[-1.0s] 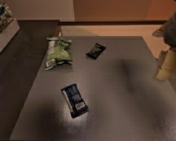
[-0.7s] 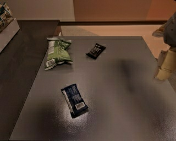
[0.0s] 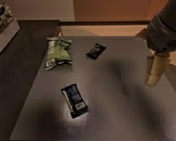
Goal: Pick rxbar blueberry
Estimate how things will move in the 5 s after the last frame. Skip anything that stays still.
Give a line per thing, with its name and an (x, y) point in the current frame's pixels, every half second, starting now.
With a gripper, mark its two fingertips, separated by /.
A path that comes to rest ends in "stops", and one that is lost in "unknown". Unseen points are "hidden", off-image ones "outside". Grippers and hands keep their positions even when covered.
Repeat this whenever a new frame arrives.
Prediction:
robot gripper: (135, 37)/(149, 86) (111, 45)/(134, 91) (92, 54)/(122, 95) (75, 63)/(112, 98) (58, 72)/(102, 101) (48, 81)/(98, 101) (44, 89)/(96, 99) (43, 95)/(95, 97) (46, 95)/(96, 95) (49, 96)/(96, 95) (57, 97)/(92, 97)

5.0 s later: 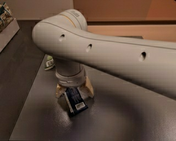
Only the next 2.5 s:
blue snack bar: (75, 100) (74, 100) (74, 100) (72, 96) (66, 81) (61, 69)
robot gripper: (57, 97)/(92, 97) (61, 98)/(87, 98) (65, 97)/(83, 98) (64, 93)/(81, 95) (58, 77)/(77, 82) (54, 63)/(74, 70)

